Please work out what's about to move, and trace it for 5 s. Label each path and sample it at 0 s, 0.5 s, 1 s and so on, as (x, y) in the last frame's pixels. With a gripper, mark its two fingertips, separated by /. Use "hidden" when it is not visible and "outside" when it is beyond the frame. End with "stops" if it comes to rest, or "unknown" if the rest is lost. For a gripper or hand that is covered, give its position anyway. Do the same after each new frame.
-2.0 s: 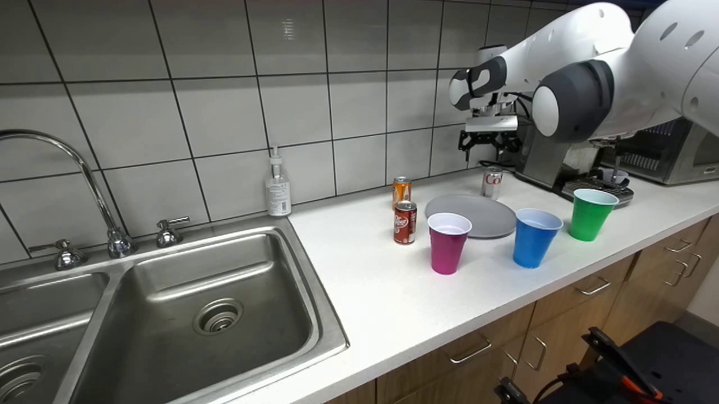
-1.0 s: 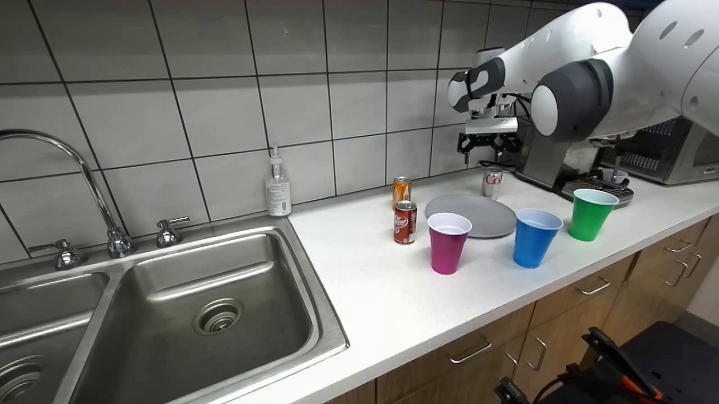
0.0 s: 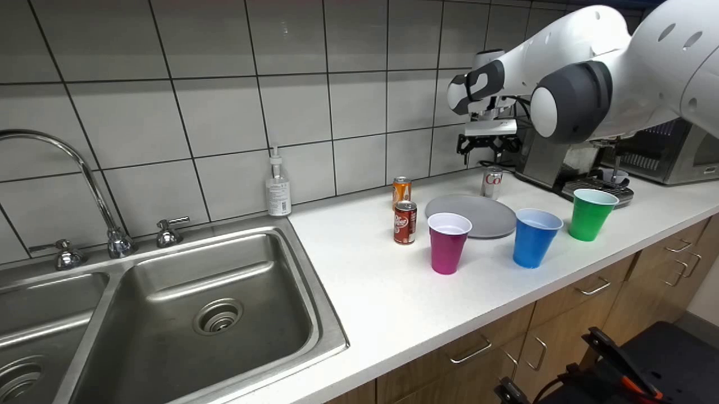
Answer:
gripper: (494, 162)/(467, 164) (489, 164)/(462, 166) (483, 164)/(457, 166) (481, 165)/(456, 167) (484, 169)/(459, 172) (493, 171)/(466, 174) (504, 176)/(476, 179) (513, 178)/(483, 180) (514, 184)/(482, 186) (513, 189)/(477, 189) (520, 192)/(482, 190)

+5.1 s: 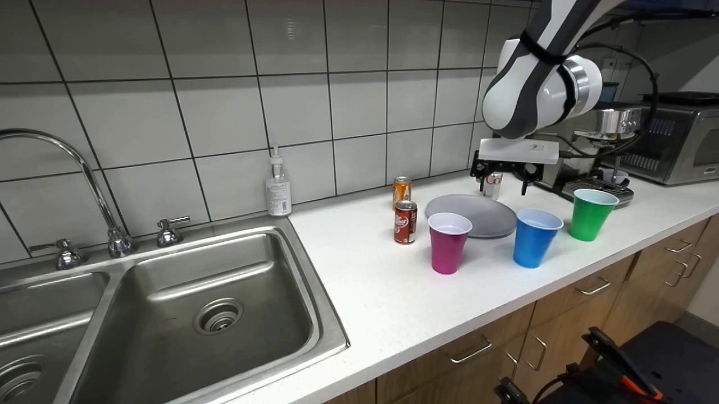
blue plastic cup: (536, 237) (536, 237) (536, 237) (536, 237) (536, 237) (536, 237) (536, 237) (533, 235) (526, 225) (518, 209) (499, 201)
gripper: (521, 192)/(483, 190) (530, 196)/(490, 194) (545, 209)/(502, 205) (552, 217)/(507, 212) (550, 219)/(505, 213) (545, 221)/(502, 213) (532, 222)/(506, 217) (516, 220)/(514, 219) (513, 208)/(512, 208) (505, 191)/(503, 191) (486, 179)/(485, 179)

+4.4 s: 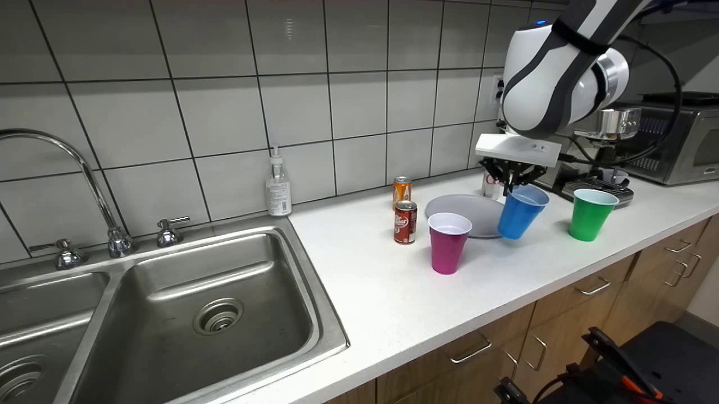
blue plastic cup: (521, 211) (503, 203) (484, 195) (469, 189) (465, 191) stops
gripper: (508, 194)/(506, 194) (491, 180)/(489, 180) (469, 177)/(467, 177) (457, 177)/(456, 177) (453, 180)/(451, 180) (457, 179)/(441, 178) (464, 173)/(434, 171) (466, 166)/(435, 164) (469, 167)/(438, 165) (477, 175)/(444, 172) (490, 179)/(454, 179)

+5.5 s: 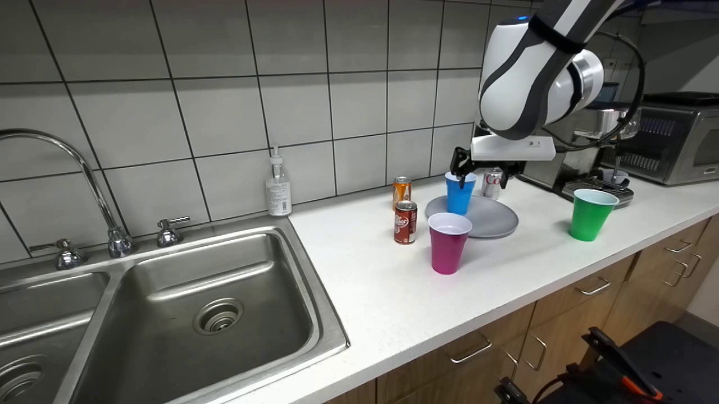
magenta plastic cup: (448, 242) (448, 242) (448, 242) (448, 242) (448, 242) (448, 242) (449, 241) (449, 240) (449, 236) (449, 231) (449, 221)
gripper: (500, 185)/(462, 187) (501, 192)/(462, 195) (498, 201)/(459, 205) (504, 209)/(464, 214) (506, 214)/(466, 220) (500, 218)/(461, 224) (494, 220)/(456, 226) (480, 225)/(461, 228) (468, 221)/(465, 221) (465, 215)/(463, 215) (463, 205)/(461, 205)

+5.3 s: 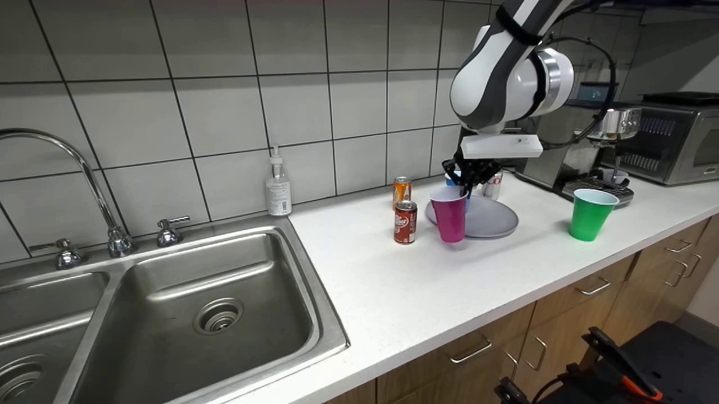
magenta plastic cup: (449, 212) (455, 196) (457, 197) (457, 200) (459, 203) (463, 205) stops
gripper: (465, 197)/(463, 197) (471, 182)/(469, 182) (475, 183)/(473, 183) (474, 186)/(472, 186) (474, 190)/(473, 190) (478, 191)/(468, 190) (488, 185)/(458, 185) (492, 176)/(460, 174) (508, 167)/(475, 164) (533, 166)/(498, 162) (560, 169)/(523, 164)

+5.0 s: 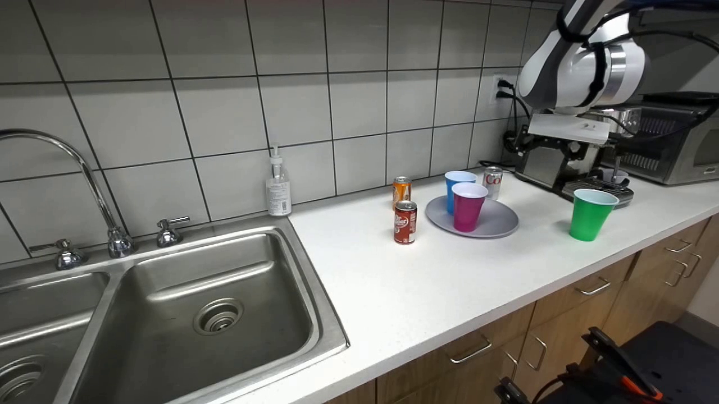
green plastic cup: (591, 213) (591, 213) (591, 213) (591, 213) (591, 213) (591, 213) (591, 213) (588, 212) (579, 207) (567, 198) (549, 190)
gripper: (560, 169)/(523, 164) (581, 174)/(542, 168) (590, 178)/(551, 172) (591, 180)/(553, 173) (589, 186)/(552, 181) (588, 191)/(550, 186) (587, 197)/(551, 193) (575, 198)/(561, 197) (568, 192)/(566, 192) (557, 183)/(555, 183) (537, 174)/(535, 174)

